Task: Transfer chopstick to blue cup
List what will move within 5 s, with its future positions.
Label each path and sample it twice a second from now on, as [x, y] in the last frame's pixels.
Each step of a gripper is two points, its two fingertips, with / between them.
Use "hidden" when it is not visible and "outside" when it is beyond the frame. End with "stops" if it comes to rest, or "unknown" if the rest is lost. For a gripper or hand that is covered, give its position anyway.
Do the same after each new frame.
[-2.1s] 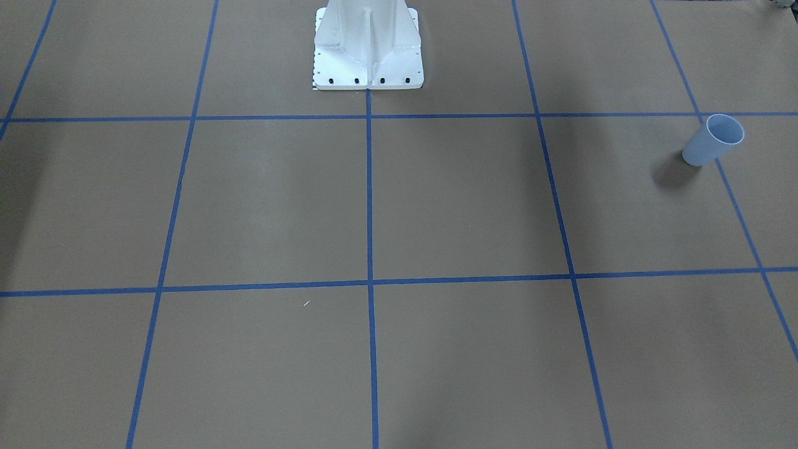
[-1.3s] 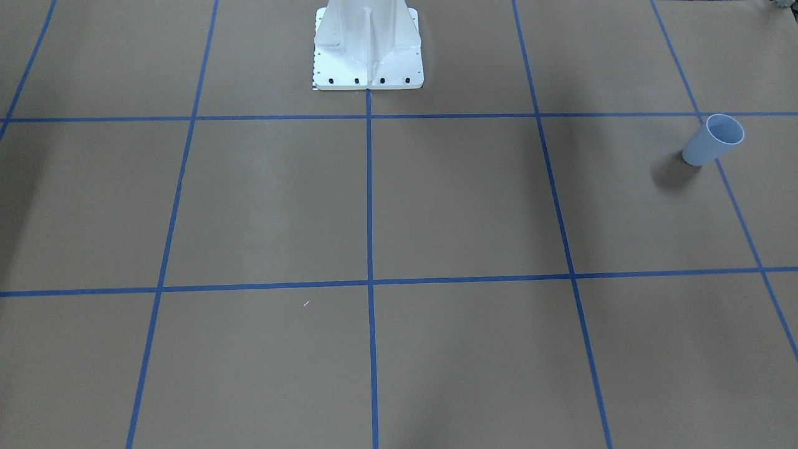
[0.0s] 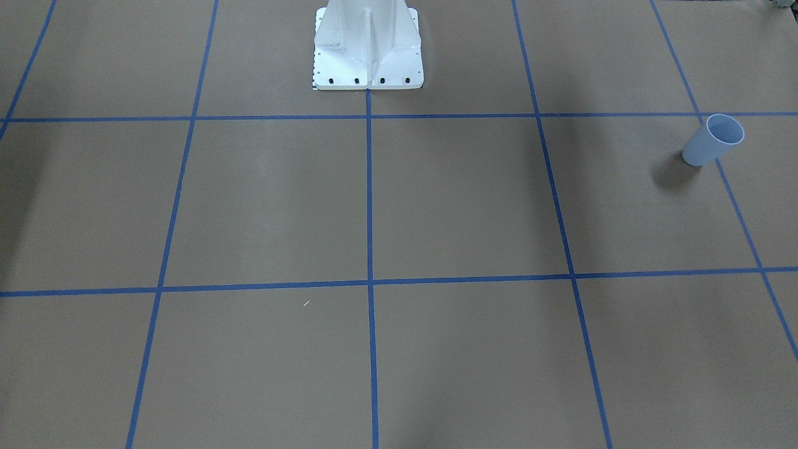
robot's left gripper: outside outside outside outside outside outside [786, 121]/[753, 122] [764, 127]/[732, 129] [754, 134]/[721, 135] [737, 137]/[724, 137] [725, 134]/[724, 134]

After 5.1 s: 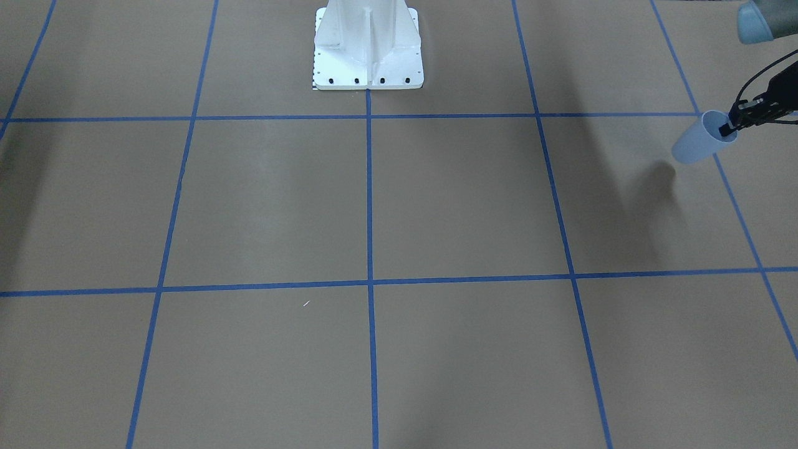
blue cup: [703, 137] [687, 171] [604, 202] [505, 221] [438, 227] [386, 232] [382, 231] stops
robot's left gripper: [724, 134]/[723, 134] [712, 161]/[710, 161] [636, 198]/[635, 199] [496, 209]/[494, 210] [415, 215]/[413, 215] [402, 222]/[400, 222] [396, 221]/[393, 222] [402, 216]/[378, 224] [459, 196]/[413, 212] [506, 170]/[459, 186] [528, 167]/[481, 183]

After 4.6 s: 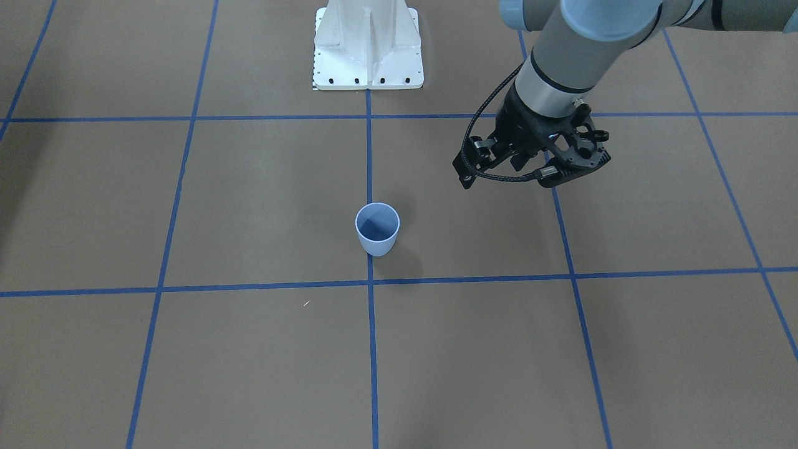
robot's left gripper: [512, 168]/[465, 183] [536, 168]/[489, 184] [568, 173]/[520, 189] [575, 175]/[527, 191] [578, 176]/[530, 192] [581, 176]/[533, 192] [585, 171]/[537, 187] [585, 170]/[537, 186] [585, 171]/[537, 187] [583, 167]/[534, 184] [581, 162]/[533, 178]

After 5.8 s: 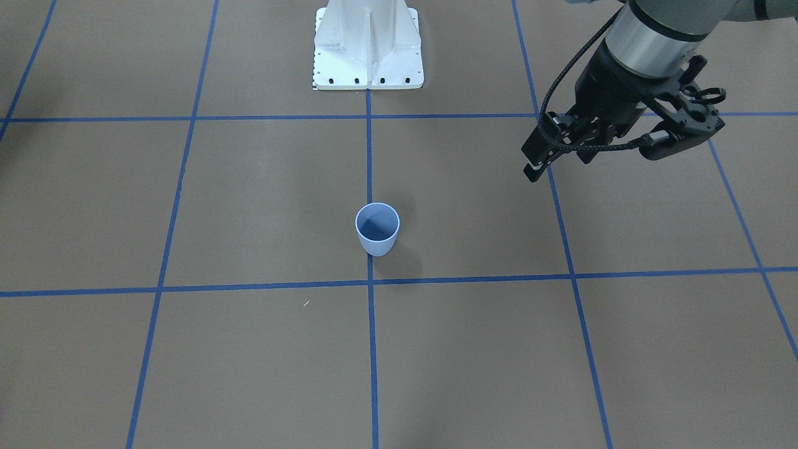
pink chopstick: hidden hidden hidden hidden hidden hidden [135, 179] [253, 156] [331, 147] [355, 159] [375, 170]
robot's left gripper: [580, 161]/[531, 176] [580, 160]/[532, 176] [583, 161]/[535, 178] [581, 157]/[533, 172] [586, 158]/[539, 174] [604, 162]/[559, 180] [664, 177]/[617, 192] [690, 190]/[643, 206] [695, 197]/[649, 214] [699, 201]/[654, 218] [704, 202]/[658, 219]
robot's right gripper: outside outside outside outside outside outside [157, 107]/[153, 105] [293, 88]/[288, 86] [366, 83]/[361, 82] [392, 105]/[387, 103] [395, 123]/[391, 122]

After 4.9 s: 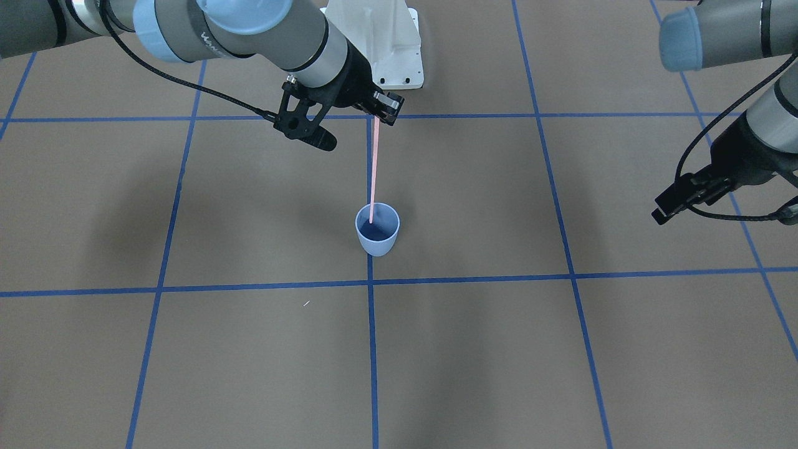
pink chopstick: [374, 168] [378, 178] [382, 188] [386, 197] stops
robot's left gripper: [702, 202]/[657, 218] [707, 202]/[662, 219] [709, 204]/[664, 221] [712, 201]/[667, 218] [726, 204]/[681, 220] [797, 203]/[743, 209] outside outside stops
robot's right gripper: [395, 121]/[390, 119] [398, 140]/[394, 138] [402, 156]/[387, 150] [386, 189]/[342, 177] [238, 255]/[191, 251] [38, 283]/outside outside outside outside outside outside

